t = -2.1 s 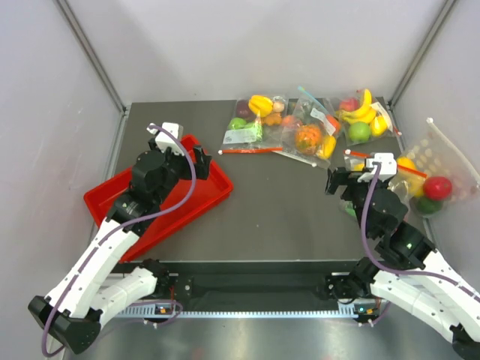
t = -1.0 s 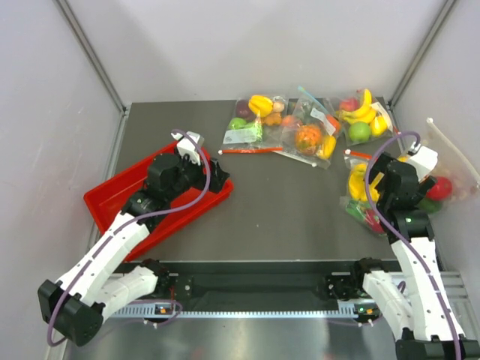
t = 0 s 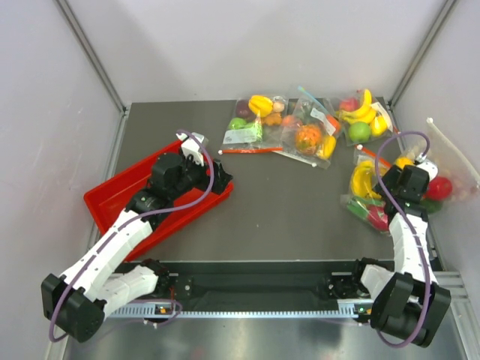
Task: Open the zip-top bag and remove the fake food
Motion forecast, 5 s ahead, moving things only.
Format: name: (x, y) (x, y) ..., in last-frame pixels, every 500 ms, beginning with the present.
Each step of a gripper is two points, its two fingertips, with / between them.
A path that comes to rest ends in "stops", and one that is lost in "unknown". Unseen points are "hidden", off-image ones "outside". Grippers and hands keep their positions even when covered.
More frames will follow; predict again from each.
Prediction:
clear zip-top bag with orange zipper: (377, 191) (364, 188) (315, 193) (298, 200) (294, 203) (291, 206) (289, 208) (285, 209) (282, 210) (284, 208) (286, 206)
yellow toy banana bunch: (364, 181) (348, 180) (297, 189) (279, 197) (276, 202) (275, 206) (274, 210) (271, 210) (268, 208) (268, 205) (270, 203)
round yellow toy fruit: (379, 180) (365, 183) (313, 183) (293, 189) (288, 195) (287, 199) (286, 203) (284, 205) stops
pink toy dragon fruit with green leaves: (373, 214) (365, 209) (325, 209) (307, 213) (303, 215) (303, 215) (303, 215) (298, 216) (293, 218) stops
robot's left gripper: (209, 167)/(232, 176) (209, 167)/(232, 176) (224, 165)/(245, 178) (254, 165)/(270, 183) (265, 177)/(271, 184) (266, 187)/(266, 187) (268, 187)/(268, 187) (271, 189)/(271, 189) (272, 189)/(272, 189) (263, 178)/(267, 190) (244, 172)/(251, 186)
robot's right gripper: (381, 186)/(397, 197) (368, 184)/(368, 184) (315, 187)/(315, 187) (299, 195)/(299, 195) (297, 198)/(297, 198) (296, 198)/(310, 190) (302, 176)/(320, 161) (284, 183)/(295, 166) (272, 200)/(276, 186) (275, 191)/(275, 191) (279, 190)/(279, 190)

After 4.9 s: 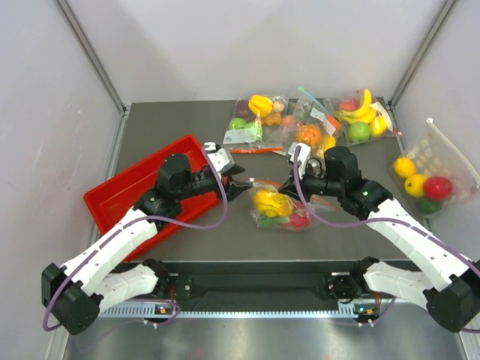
clear zip-top bag with orange zipper: (287, 205) (285, 211) (284, 213) (281, 214) (279, 215) (277, 222) (277, 222) (277, 222) (277, 222) (276, 221) (274, 216)
yellow toy banana bunch: (270, 202) (268, 208) (266, 209) (265, 209) (264, 211) (261, 218) (261, 219) (261, 219) (261, 219) (261, 218) (260, 212)
round yellow toy fruit: (283, 206) (281, 212) (280, 214) (278, 215) (278, 217) (273, 226) (274, 226) (275, 227) (275, 227) (274, 226) (272, 221)
pink toy dragon fruit with green leaves: (294, 218) (290, 226) (288, 228) (284, 230) (284, 228) (280, 236) stops
robot's left gripper: (245, 170)/(252, 184) (249, 176)/(253, 189) (253, 187)/(255, 199) (252, 184)/(256, 196) (255, 182)/(257, 188) (257, 198)/(257, 198) (256, 200)/(256, 200) (257, 199)/(257, 199) (257, 200)/(257, 200) (257, 198)/(257, 198) (254, 189)/(254, 189)
robot's right gripper: (278, 190)/(278, 189) (279, 195)/(279, 195) (277, 195)/(277, 195) (275, 197)/(275, 197) (275, 199)/(275, 199) (272, 200)/(280, 181) (260, 189)/(265, 178) (252, 194)/(256, 185) (249, 192)/(251, 188) (251, 191)/(252, 189) (262, 193)/(263, 192)

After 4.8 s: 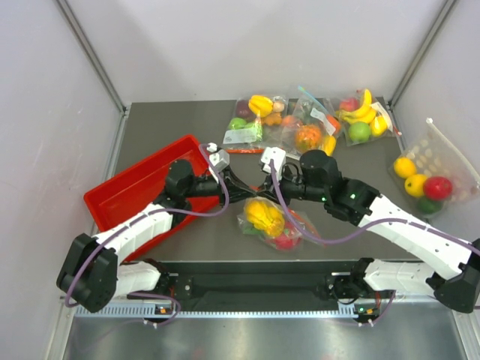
clear zip-top bag with orange zipper: (276, 220) (271, 211) (266, 195) (266, 194) (262, 192) (265, 201) stops
yellow toy banana bunch: (262, 216) (258, 206) (256, 188) (254, 184) (251, 186) (251, 193) stops
round yellow toy fruit: (274, 225) (269, 214) (265, 195) (263, 192) stops
pink toy dragon fruit with green leaves: (282, 235) (277, 230) (272, 215) (271, 213) stops
robot's left gripper: (257, 193)/(257, 193) (251, 179)/(251, 179) (245, 159)/(245, 159) (242, 155)/(242, 155) (247, 162)/(247, 162) (249, 173)/(249, 173) (249, 174)/(249, 174) (250, 176)/(250, 176) (241, 172)/(249, 182) (240, 175)/(250, 178) (252, 179)/(263, 181)
robot's right gripper: (257, 191)/(257, 190) (270, 195)/(271, 194) (286, 199)/(287, 198) (292, 203)/(293, 202) (277, 195)/(295, 176) (258, 181)/(273, 166) (267, 183)/(281, 169) (264, 191)/(274, 181) (270, 185)/(270, 185) stops

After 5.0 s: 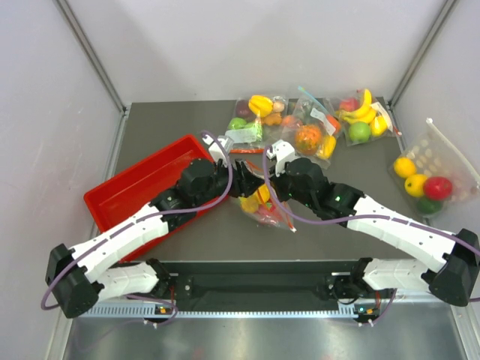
clear zip-top bag with orange zipper: (265, 197) (266, 197) (276, 195) (285, 197) (290, 197) (296, 200) (300, 202) (299, 203) (299, 203) (300, 202) (303, 202)
yellow toy banana bunch: (253, 194) (254, 193) (265, 191) (277, 190) (281, 188) (286, 189) (290, 191) (291, 191) (292, 191) (293, 191) (296, 192)
round yellow toy fruit: (263, 192) (262, 191) (275, 190) (285, 189) (289, 189) (289, 191) (292, 195) stops
pink toy dragon fruit with green leaves: (269, 211) (270, 211) (281, 212) (302, 210) (309, 209) (313, 209) (315, 209) (315, 209) (315, 209) (316, 209) (320, 208)
robot's left gripper: (252, 179)/(264, 181) (255, 186)/(255, 186) (277, 172)/(277, 172) (261, 180)/(261, 180) (243, 185)/(253, 189) (270, 191)/(281, 203) (281, 190)/(292, 207) (282, 187)/(295, 206) (286, 186)/(298, 204) (282, 185)/(294, 204) (290, 195)/(290, 195)
robot's right gripper: (270, 182)/(270, 182) (272, 181)/(272, 181) (306, 165)/(306, 165) (300, 175)/(300, 175) (288, 180)/(288, 180) (286, 180)/(287, 180) (285, 184)/(285, 184) (282, 187)/(282, 187) (285, 186)/(285, 186) (291, 187)/(291, 187) (297, 187)/(297, 187)

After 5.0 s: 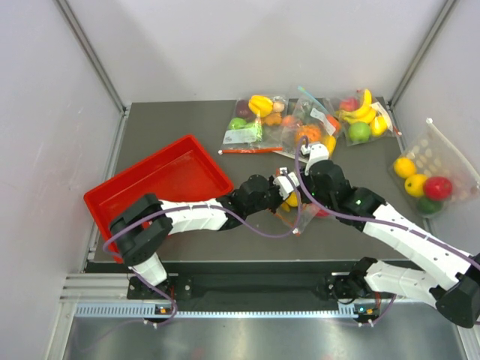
clear zip-top bag with orange zipper: (303, 202) (301, 201) (301, 200) (303, 200) (308, 203) (312, 202) (313, 199) stops
yellow toy banana bunch: (296, 192) (296, 191) (298, 189) (301, 189) (305, 191) (307, 192) (306, 191) (307, 193) (310, 192) (313, 188) (314, 185)
round yellow toy fruit: (294, 198) (294, 198) (296, 198) (298, 198) (306, 200) (307, 201) (304, 199) (309, 202) (311, 201) (312, 197) (312, 196)
pink toy dragon fruit with green leaves: (320, 208) (319, 208) (320, 209) (322, 208) (326, 208) (329, 208) stops
robot's left gripper: (290, 194)/(290, 195) (283, 193)/(291, 207) (285, 192)/(299, 211) (289, 191)/(304, 210) (300, 197)/(303, 201) (297, 206)/(297, 206) (285, 211)/(288, 215) (294, 203)/(301, 214) (298, 200)/(308, 211) (296, 197)/(311, 208) (300, 200)/(302, 201)
robot's right gripper: (297, 186)/(297, 186) (295, 188)/(295, 188) (293, 187)/(294, 187) (294, 187)/(294, 187) (294, 186)/(294, 186) (299, 189)/(299, 189) (307, 185)/(307, 185) (299, 184)/(299, 184) (300, 185)/(300, 185) (306, 182)/(307, 182) (309, 183)/(309, 183)

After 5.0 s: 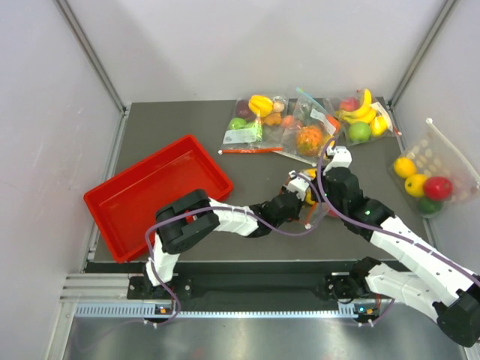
clear zip-top bag with orange zipper: (315, 199) (312, 202) (300, 203) (288, 197) (287, 197) (292, 198) (298, 196) (303, 191) (307, 191) (307, 194) (306, 195)
yellow toy banana bunch: (314, 185) (308, 188) (294, 185) (286, 180) (284, 179) (284, 183) (283, 187) (281, 192) (277, 193) (255, 182) (215, 159)
round yellow toy fruit: (312, 196) (302, 200) (290, 197) (281, 193) (279, 192) (282, 197) (287, 201) (293, 202) (299, 204) stops
pink toy dragon fruit with green leaves: (332, 209) (327, 214) (315, 216) (302, 212) (298, 212) (309, 210) (317, 206) (323, 201) (329, 198) stops
robot's left gripper: (300, 200)/(302, 201) (289, 205)/(292, 207) (276, 196)/(279, 197) (264, 189)/(267, 190) (263, 189)/(266, 190) (263, 189)/(266, 191) (260, 195)/(263, 197) (258, 200)/(260, 202) (252, 201)/(255, 203) (231, 190)/(234, 192) (186, 172)/(190, 172)
robot's right gripper: (309, 183)/(309, 183) (307, 189)/(308, 189) (298, 191)/(317, 189) (294, 199)/(317, 197) (299, 197)/(299, 197) (310, 195)/(310, 195) (320, 190)/(320, 190) (327, 185)/(327, 185) (334, 182)/(334, 182) stops

